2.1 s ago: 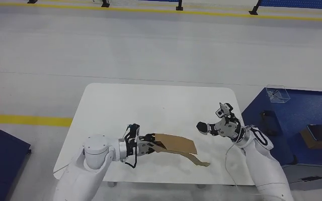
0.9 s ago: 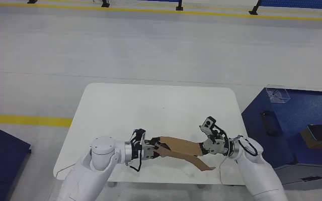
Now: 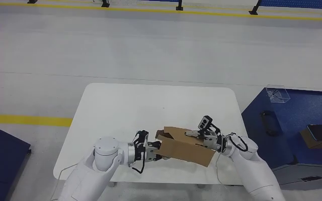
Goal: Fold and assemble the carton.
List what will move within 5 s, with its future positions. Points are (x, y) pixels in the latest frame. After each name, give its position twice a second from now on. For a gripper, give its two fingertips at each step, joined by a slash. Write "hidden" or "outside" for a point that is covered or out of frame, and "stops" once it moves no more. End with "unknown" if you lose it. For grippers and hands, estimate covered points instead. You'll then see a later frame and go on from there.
brown cardboard carton: (185, 145) (185, 140) (185, 139) (185, 139) (184, 137) (173, 144) (174, 143) (173, 147) (172, 150) stops
robot's left gripper: (173, 151)/(173, 151) (165, 155)/(169, 135) (163, 158)/(168, 132) (163, 158)/(168, 132) (142, 140)/(145, 118) (146, 136)/(155, 126) (150, 135)/(162, 123) (157, 138)/(169, 128) (159, 142)/(174, 134) (160, 143)/(175, 137) (162, 143)/(178, 137)
robot's right gripper: (185, 133)/(184, 133) (186, 130)/(186, 130) (186, 130)/(186, 130) (186, 130)/(186, 130) (186, 131)/(186, 131) (172, 141)/(172, 141) (173, 141)/(173, 141) (171, 143)/(171, 143) (167, 147)/(167, 147) stops

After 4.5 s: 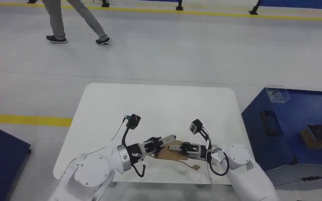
brown cardboard carton: (171, 151) (172, 151) (172, 152) (182, 145) (186, 146) (189, 146) (191, 146) (192, 148) (196, 147) (195, 145) (193, 139)
robot's left gripper: (160, 143)/(175, 137) (162, 143)/(178, 137) (164, 142)/(180, 139) (152, 137)/(164, 134) (145, 147)/(157, 139) (152, 149)/(167, 143) (156, 155)/(174, 154) (155, 152)/(171, 148) (155, 152)/(171, 146) (158, 154)/(175, 148) (151, 146)/(163, 138)
robot's right gripper: (167, 148)/(167, 148) (167, 148)/(167, 148) (168, 149)/(168, 149) (181, 142)/(181, 142) (189, 142)/(189, 142) (194, 142)/(194, 142) (193, 144)/(193, 144) (198, 143)/(197, 144) (200, 144)/(200, 144) (199, 142)/(199, 142) (198, 139)/(198, 139)

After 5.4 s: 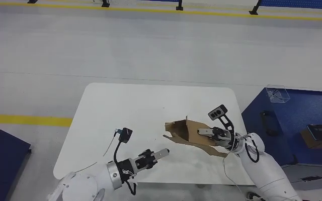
brown cardboard carton: (194, 135) (189, 141) (190, 147) (188, 146) (192, 126) (195, 115) (192, 114) (189, 121) (188, 126) stops
robot's left gripper: (155, 155)/(168, 151) (159, 154)/(176, 145) (163, 157)/(182, 149) (162, 155)/(182, 148) (135, 132)/(145, 132) (143, 143)/(154, 144) (159, 155)/(153, 134) (180, 158)/(176, 122) (183, 159)/(184, 123) (183, 157)/(183, 121) (183, 157)/(183, 121)
robot's right gripper: (197, 131)/(197, 131) (192, 141)/(192, 141) (192, 141)/(192, 141) (191, 141)/(191, 141) (208, 114)/(207, 115) (208, 108)/(207, 108) (203, 107)/(203, 107) (202, 117)/(201, 117) (200, 122)/(199, 122) stops

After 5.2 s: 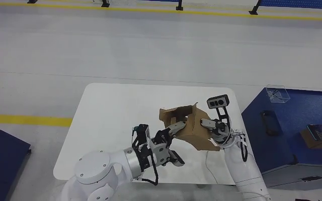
brown cardboard carton: (189, 127) (186, 125) (184, 126) (182, 127) (180, 128) (190, 121) (191, 123) (188, 124) (179, 128) (177, 131) (182, 127)
robot's left gripper: (183, 157)/(183, 121) (179, 153)/(181, 122) (160, 143)/(159, 109) (158, 138)/(167, 114) (144, 137)/(151, 111) (143, 136)/(146, 108) (153, 145)/(161, 119) (158, 146)/(166, 120) (149, 139)/(157, 112) (150, 146)/(160, 119) (147, 140)/(152, 112)
robot's right gripper: (201, 122)/(200, 122) (198, 119)/(197, 119) (191, 121)/(191, 121) (192, 117)/(192, 117) (190, 123)/(189, 123) (200, 115)/(200, 116) (197, 114)/(196, 114) (194, 114)/(194, 115) (182, 124)/(182, 124) (182, 130)/(182, 131) (192, 119)/(192, 120)

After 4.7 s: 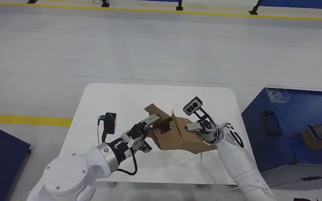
brown cardboard carton: (178, 132) (185, 123) (183, 126) (181, 128) (179, 128) (182, 126) (180, 128) (178, 129) (177, 127) (169, 128) (172, 132)
robot's left gripper: (149, 142)/(157, 114) (147, 142)/(151, 115) (151, 147)/(157, 121) (154, 153)/(165, 126) (151, 145)/(156, 117) (149, 142)/(151, 114) (148, 150)/(155, 122) (151, 153)/(161, 125) (150, 147)/(156, 119) (151, 142)/(161, 115) (150, 150)/(159, 121)
robot's right gripper: (185, 128)/(185, 128) (195, 116)/(195, 116) (192, 120)/(192, 120) (187, 124)/(187, 124) (184, 123)/(184, 123) (189, 118)/(189, 119) (187, 122)/(186, 122) (184, 126)/(183, 126) (179, 117)/(178, 117) (171, 127)/(171, 127) (175, 129)/(175, 129)

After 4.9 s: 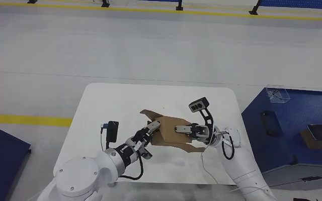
brown cardboard carton: (172, 132) (172, 133) (172, 130) (179, 131) (182, 130) (177, 127) (176, 127) (176, 129) (177, 130) (179, 131) (184, 131)
robot's left gripper: (149, 149)/(158, 120) (152, 149)/(161, 121) (150, 145)/(158, 117) (127, 131)/(132, 103) (132, 122)/(131, 97) (145, 124)/(161, 115) (148, 116)/(158, 111) (152, 119)/(162, 114) (157, 121)/(163, 118) (160, 122)/(167, 119) (128, 107)/(133, 97)
robot's right gripper: (175, 129)/(174, 129) (176, 130)/(176, 130) (177, 127)/(176, 127) (182, 134)/(182, 135) (188, 122)/(188, 122) (182, 124)/(182, 124) (182, 125)/(181, 125) (181, 127)/(181, 127) (182, 127)/(181, 128) (183, 129)/(183, 129) (194, 118)/(193, 118)

